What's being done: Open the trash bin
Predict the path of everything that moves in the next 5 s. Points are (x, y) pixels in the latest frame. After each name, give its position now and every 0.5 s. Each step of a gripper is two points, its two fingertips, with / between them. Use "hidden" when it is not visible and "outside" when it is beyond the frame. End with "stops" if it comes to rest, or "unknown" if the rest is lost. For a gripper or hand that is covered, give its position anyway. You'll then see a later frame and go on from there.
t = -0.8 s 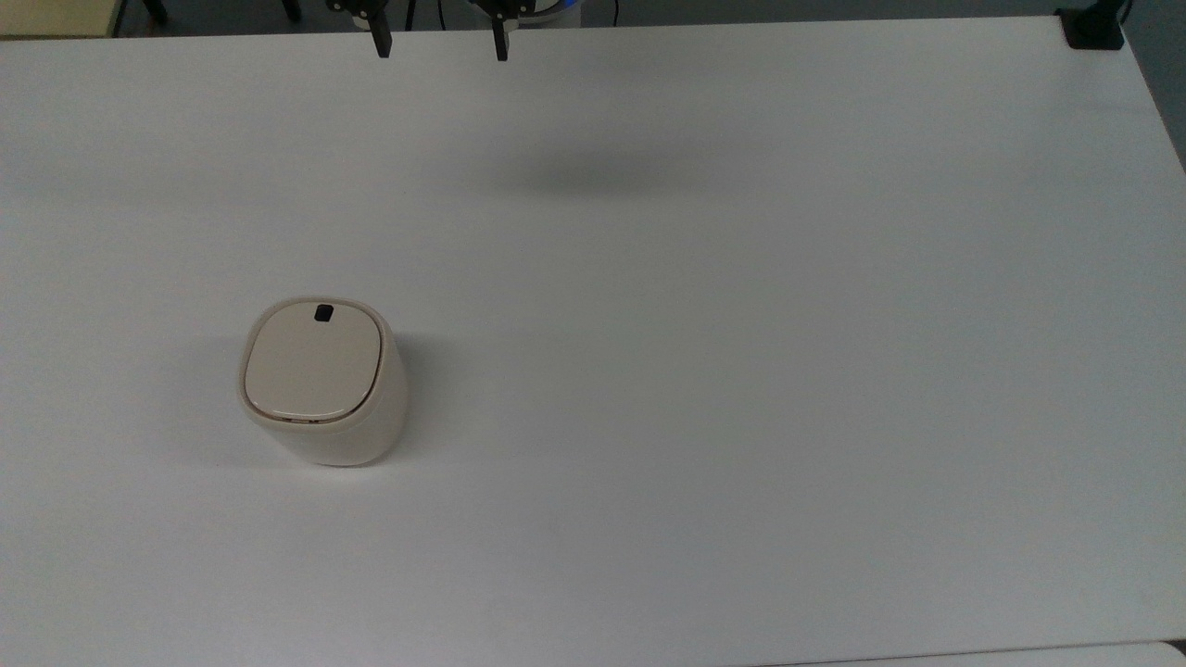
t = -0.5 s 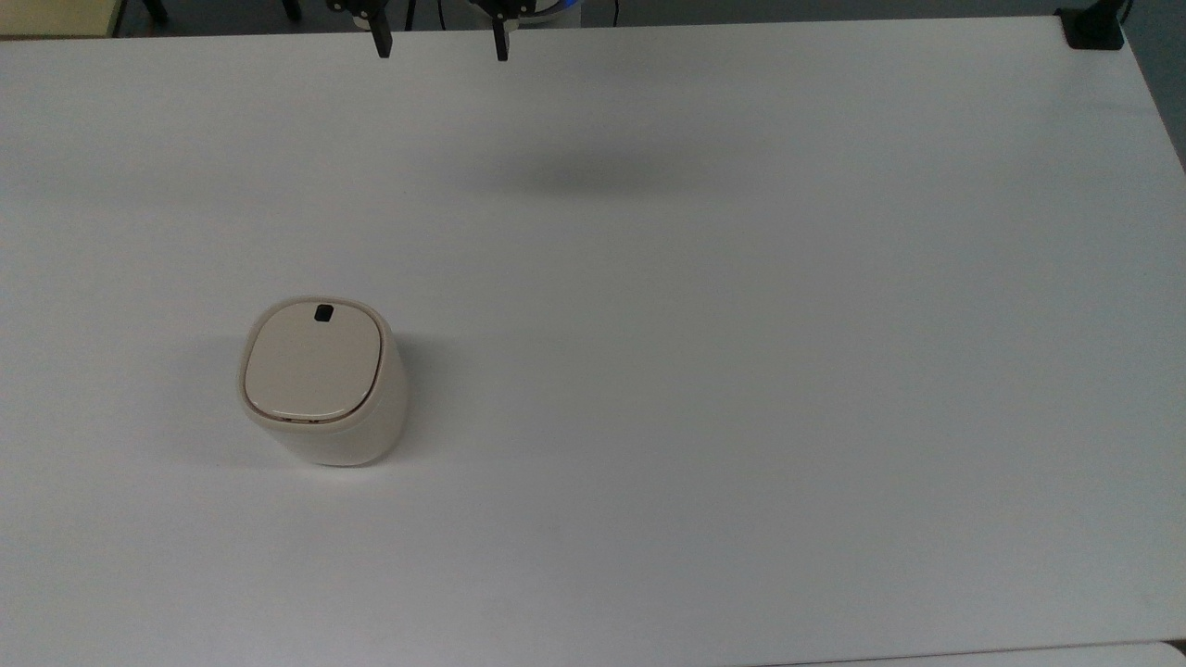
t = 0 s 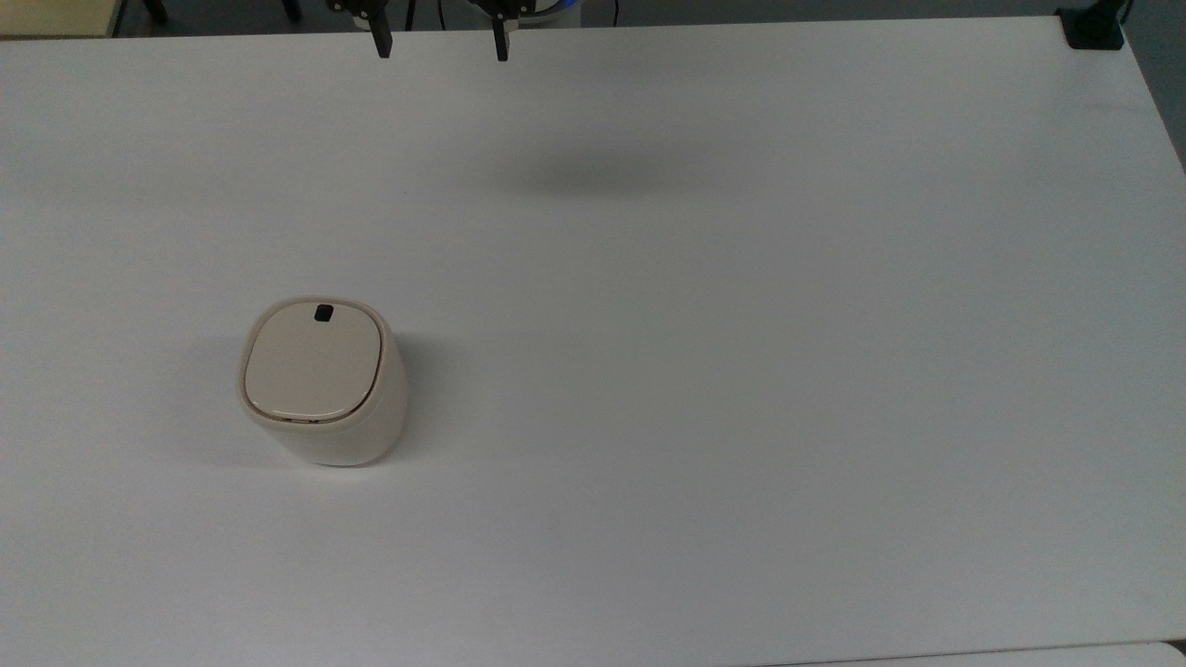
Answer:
gripper: (392, 54)/(498, 57) (393, 53)/(498, 56) (393, 53)/(498, 56) (388, 53)/(494, 56) (360, 73)/(466, 67) (312, 160)/(392, 164) (317, 259)/(318, 259) (330, 306)/(331, 306) (326, 324)/(327, 324) (311, 321)/(312, 321) (301, 225)/(307, 227)

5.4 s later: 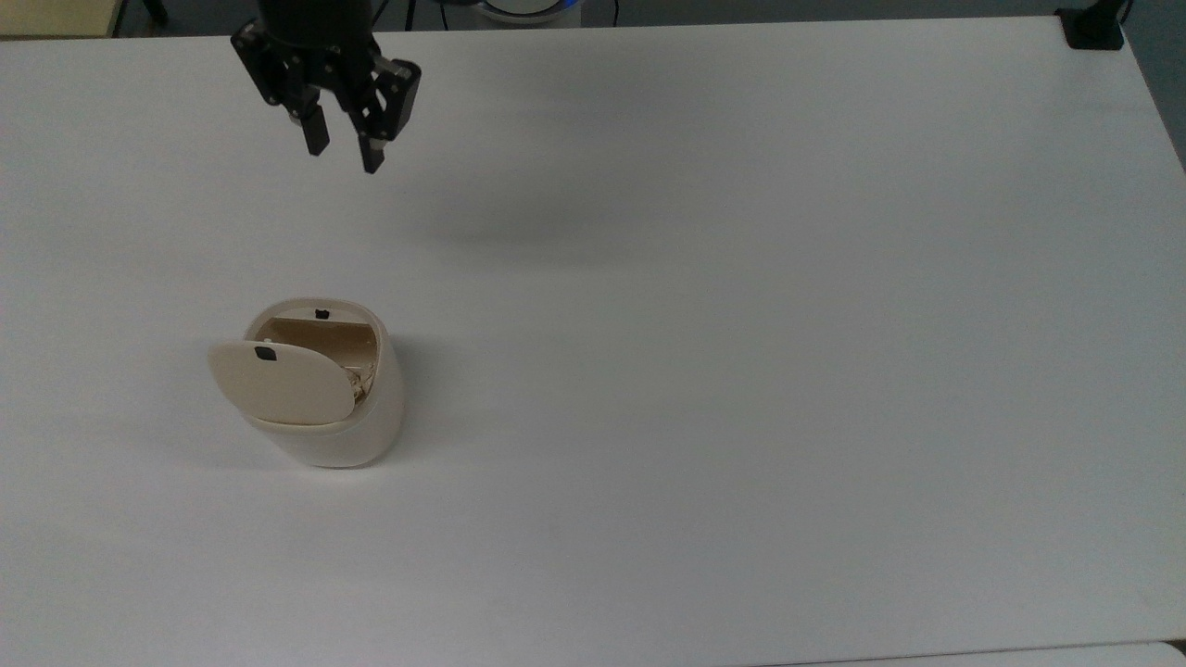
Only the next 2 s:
gripper: (324, 149)/(373, 165) (356, 75)/(454, 100) (376, 79)/(480, 88) (369, 81)/(474, 86) (365, 80)/(470, 86)

